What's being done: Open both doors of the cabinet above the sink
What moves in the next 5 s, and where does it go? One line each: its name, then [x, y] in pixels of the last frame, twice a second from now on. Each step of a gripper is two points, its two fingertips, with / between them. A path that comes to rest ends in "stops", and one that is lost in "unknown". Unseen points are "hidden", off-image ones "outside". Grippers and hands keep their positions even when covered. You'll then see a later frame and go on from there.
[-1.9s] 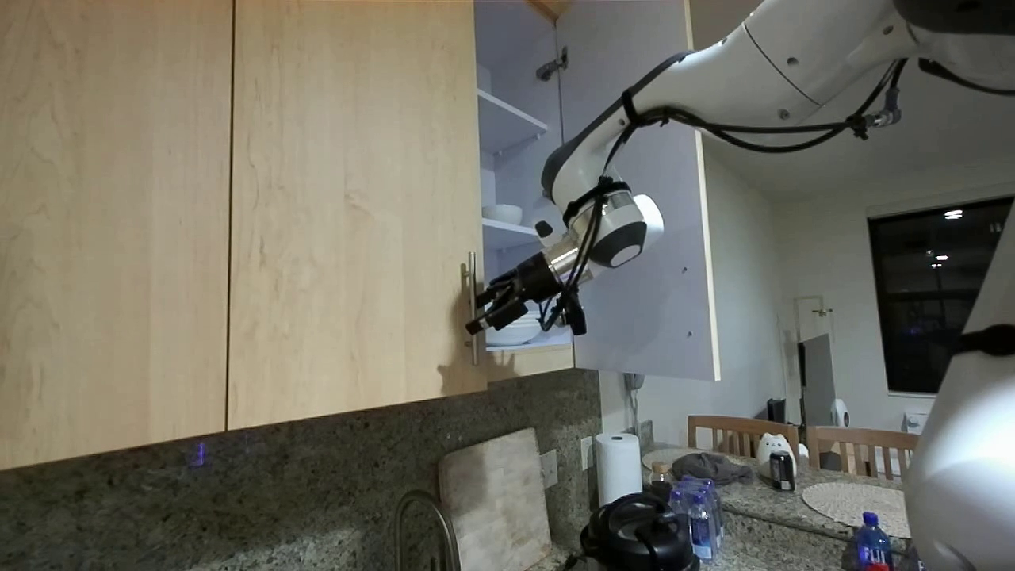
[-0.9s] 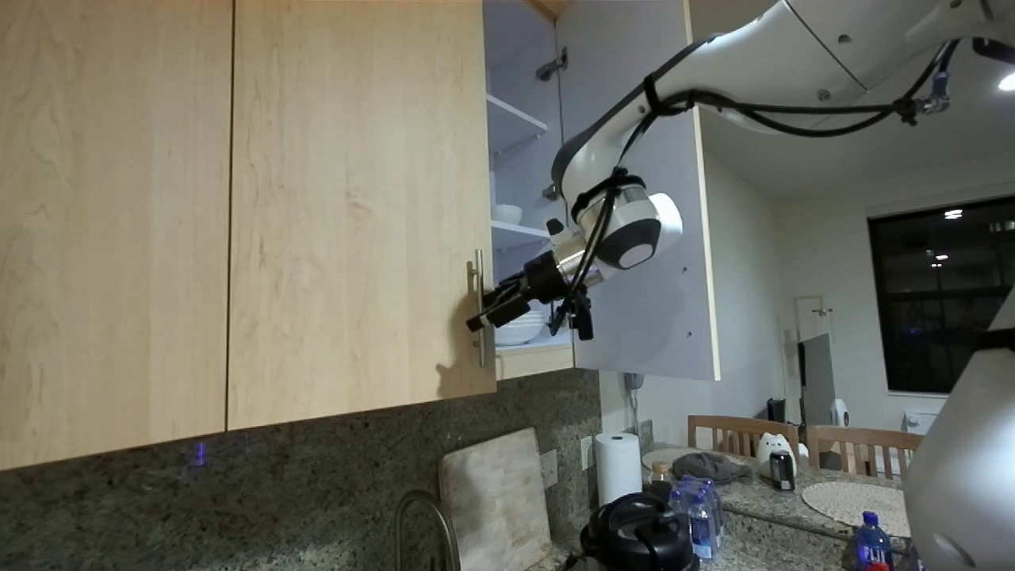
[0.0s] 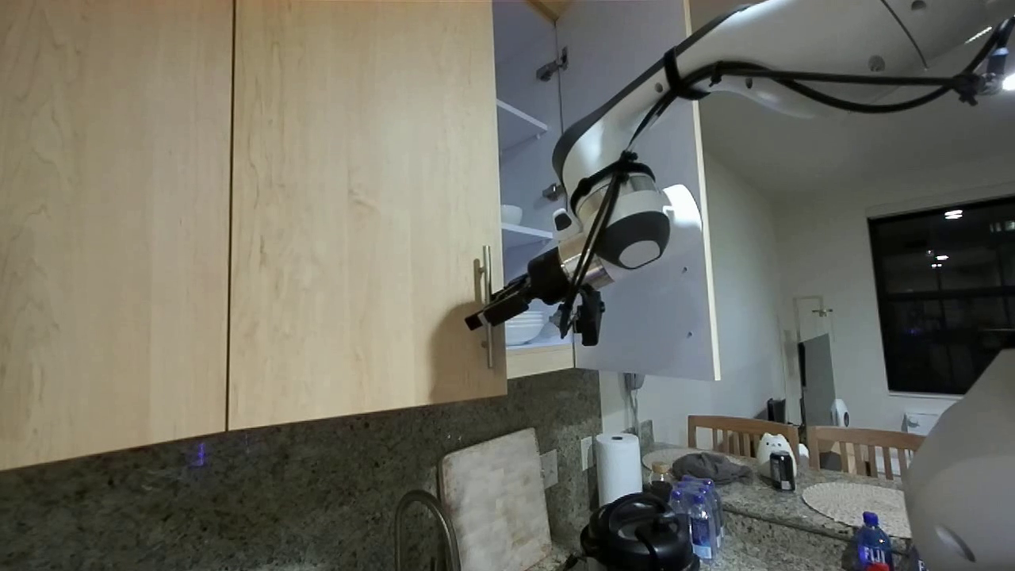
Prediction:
gripper: [485, 305]/[467, 323] [490, 304]/[471, 323] [494, 304]/[474, 323] [494, 303]/[471, 321] [496, 302]/[474, 323] [501, 300]/[479, 328] [492, 296]/[469, 326] [492, 296]/[464, 319] [490, 299]/[457, 308] [512, 288]/[480, 286] [574, 240]/[551, 224]

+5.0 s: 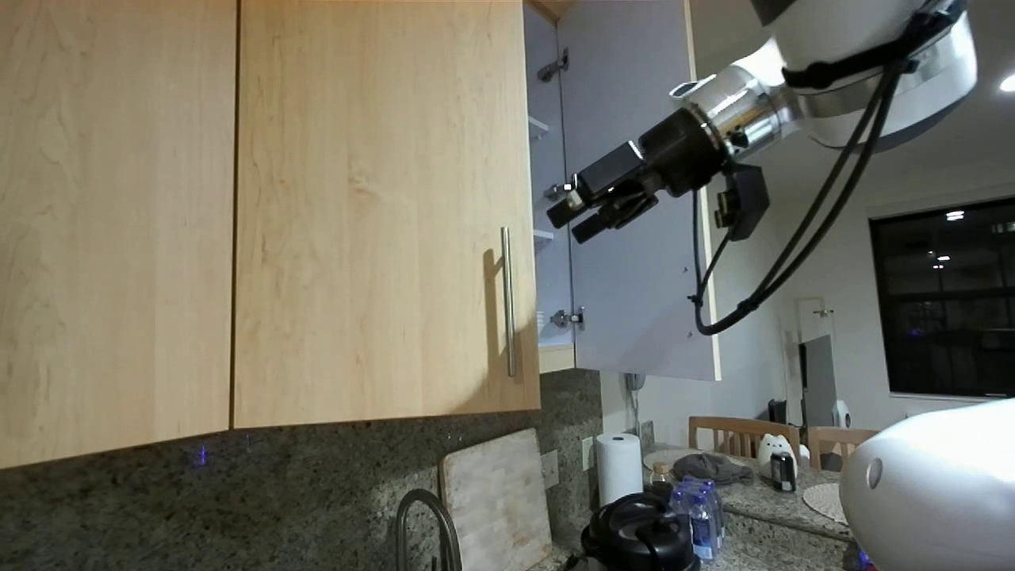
gripper: [574, 240]/[551, 224] [622, 210]/[600, 202] [627, 187]/[609, 187] [611, 169]/[598, 171] [630, 142]/[619, 147] [604, 113]/[595, 116] [563, 120]/[553, 126] [558, 145]/[546, 151] [534, 152]/[524, 157] [524, 155]/[519, 157] [519, 144]/[518, 146]

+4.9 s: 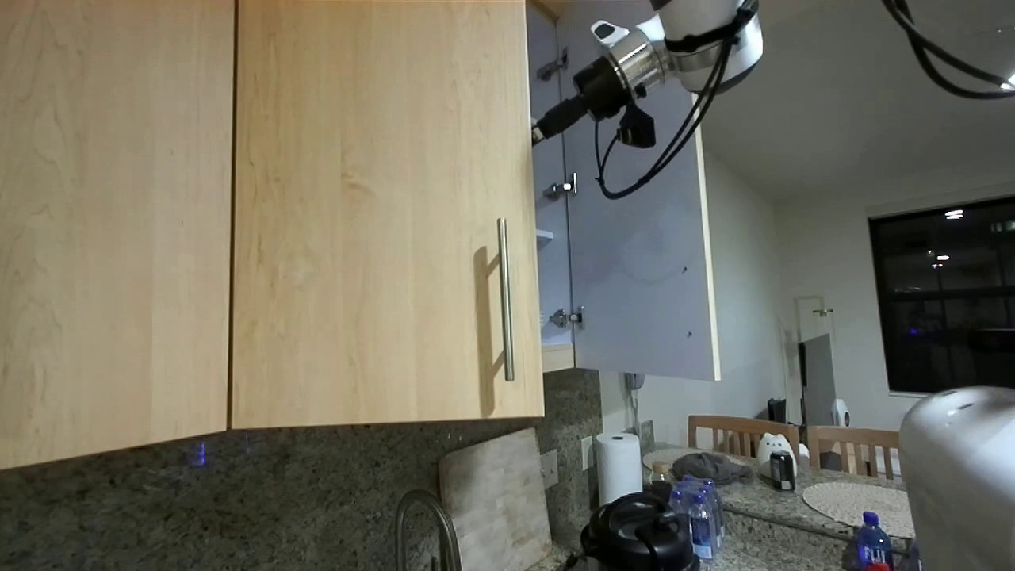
light wood cabinet door with steel handle: [385, 214] [382, 219] [368, 225] [358, 229] [355, 230] [351, 231] [358, 229] [368, 226] stops
gripper: [520, 145]/[518, 148] [497, 124]/[502, 127] [442, 87]/[454, 92] [382, 75]/[402, 87] [354, 75]/[384, 94] [402, 127]/[429, 140] [500, 222]/[525, 221] [527, 264]/[545, 261] [539, 270]/[548, 257] [542, 278]/[546, 254] [548, 296]/[541, 270]

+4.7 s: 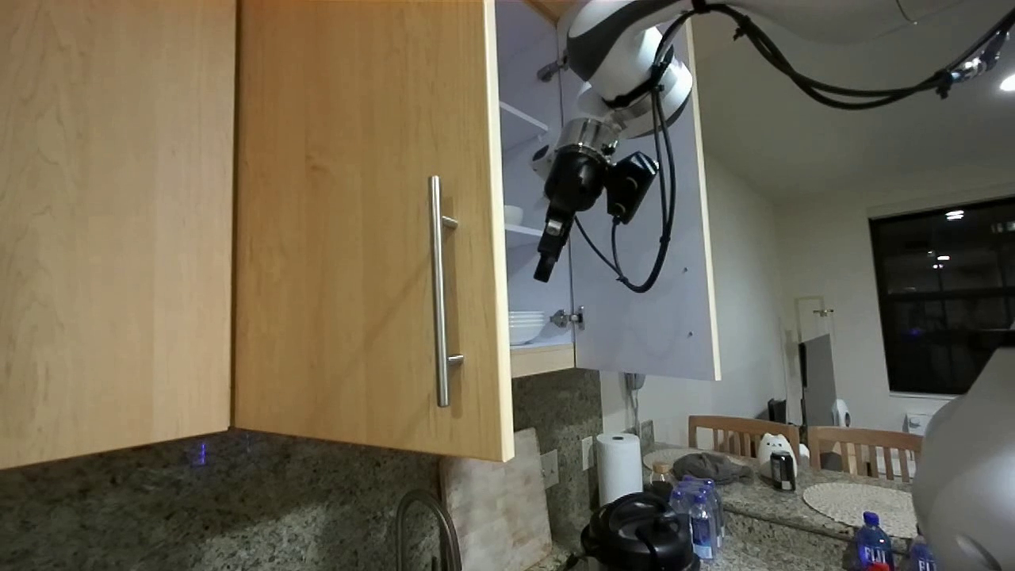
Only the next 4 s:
gripper: [542, 280]/[545, 255] [551, 304]/[540, 278] [588, 319]/[563, 306] [625, 343]/[600, 348] [615, 366]/[596, 383] [589, 376]/[570, 396] [580, 384]/[560, 404] [581, 384]/[560, 404] unknown

